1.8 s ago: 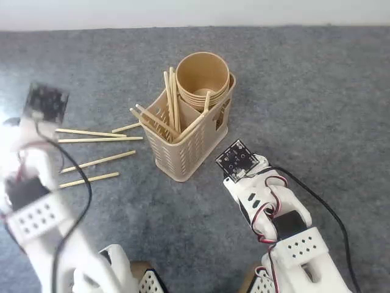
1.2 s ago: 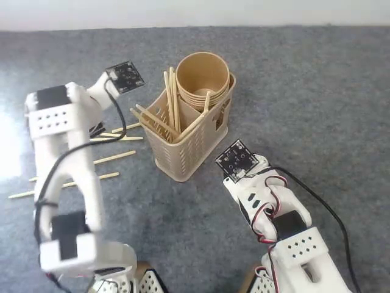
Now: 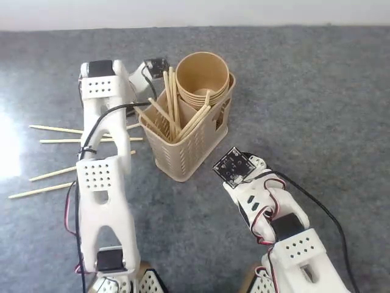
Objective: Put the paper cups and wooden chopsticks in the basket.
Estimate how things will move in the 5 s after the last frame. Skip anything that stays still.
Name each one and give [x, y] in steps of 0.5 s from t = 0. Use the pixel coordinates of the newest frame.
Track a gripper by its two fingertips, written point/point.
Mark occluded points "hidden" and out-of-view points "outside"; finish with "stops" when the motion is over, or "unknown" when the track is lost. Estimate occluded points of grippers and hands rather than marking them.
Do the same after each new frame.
wooden chopstick: [91, 140] [91, 140] [90, 140] [91, 140] [89, 138] [88, 128] [87, 117] [82, 87] [74, 51] [69, 26] [134, 19]
left gripper: [121, 110]/[127, 125] [124, 117]/[129, 132] [129, 128]/[133, 141] [130, 132]/[132, 138] [128, 130]/[130, 134] [125, 116]/[127, 120] [121, 102]/[123, 105] [102, 72]/[107, 75] [77, 38]/[85, 40] [53, 9]/[65, 9] [123, 0]/[131, 0]

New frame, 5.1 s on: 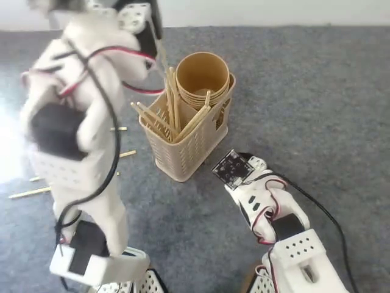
wooden chopstick: [154, 18] [158, 58] [169, 64] [162, 82] [155, 101] [155, 119] [155, 134] stops
left gripper: [146, 0]/[154, 0] [151, 21]/[160, 21] [165, 59]/[173, 59] [162, 89]/[170, 91] [160, 120]/[168, 123] [163, 125]/[170, 129] [156, 129]/[183, 136] [85, 158]/[107, 157] [14, 186]/[30, 179] outside outside
right gripper: [228, 161]/[239, 153] [244, 154]/[257, 149] [257, 101]/[263, 98] [205, 91]/[214, 84] [152, 81]/[164, 70] [153, 81]/[163, 70] [161, 77]/[172, 66] [150, 126]/[157, 117] [139, 175]/[142, 169] [127, 180]/[130, 170] [116, 174]/[117, 159]

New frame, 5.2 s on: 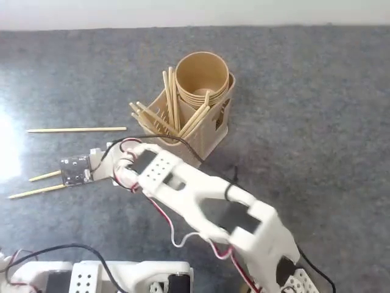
wooden chopstick: [83, 166] [82, 166] [78, 165] [68, 162] [56, 144] [64, 83] [141, 34] [186, 22] [167, 37] [142, 57] [146, 58]
right gripper: [111, 172]/[112, 155] [115, 165]/[113, 151] [113, 160]/[112, 154] [109, 157]/[108, 152] [106, 142]/[106, 137] [109, 102]/[112, 96] [162, 56]/[168, 50] [196, 55]/[204, 49] [188, 81]/[196, 76] [175, 104]/[181, 100] [175, 101]/[181, 96]

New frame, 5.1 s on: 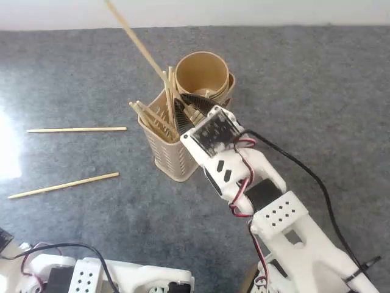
wooden chopstick: [148, 57] [155, 60] [168, 86] [180, 111] [191, 132] stops
left gripper: outside outside outside outside outside [0, 190]/[18, 178] [39, 157]/[68, 152] [53, 135]/[82, 151] [56, 111]/[78, 131] [62, 100]/[78, 119] [73, 109]/[86, 128]
right gripper: [175, 99]/[182, 94] [177, 102]/[183, 98] [172, 104]/[180, 98] [167, 107]/[177, 98] [171, 110]/[182, 99] [208, 117]/[220, 106] [267, 125]/[281, 117] [270, 140]/[282, 134] [262, 144]/[273, 138] [257, 145]/[268, 139] [257, 145]/[268, 139]

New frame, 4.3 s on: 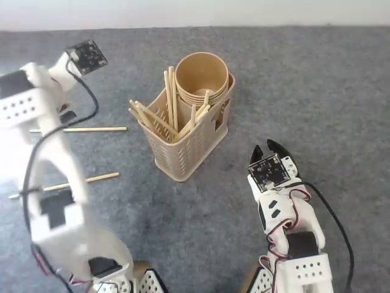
wooden chopstick: [77, 129] [77, 129] [77, 129] [77, 132] [77, 135] hidden hidden [147, 25] [176, 53] [181, 70] [180, 90]
left gripper: [58, 96]/[75, 115] [69, 105]/[83, 124] [80, 114]/[91, 134] [86, 122]/[93, 136] [90, 131]/[93, 136] [75, 67]/[80, 71] [87, 18]/[95, 20] [140, 9]/[149, 10] [172, 24]/[182, 26] [176, 27]/[189, 30] [136, 55]/[154, 63]

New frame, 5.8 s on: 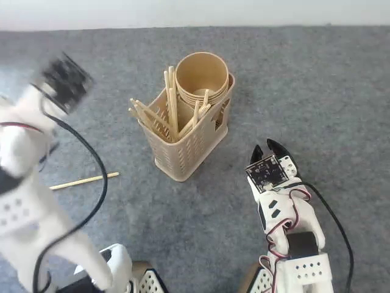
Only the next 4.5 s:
wooden chopstick: [64, 186] [64, 186] [64, 186] [64, 186] [64, 186] [64, 186] [47, 159] [42, 98] [72, 55] [136, 68]
left gripper: [32, 122]/[58, 143] [48, 168]/[62, 190] [53, 178]/[65, 198] [54, 174]/[64, 195] [63, 176]/[70, 193] [67, 180]/[71, 189] [50, 155]/[53, 161] [47, 90]/[52, 96] [59, 42]/[67, 43] [127, 56]/[135, 56]

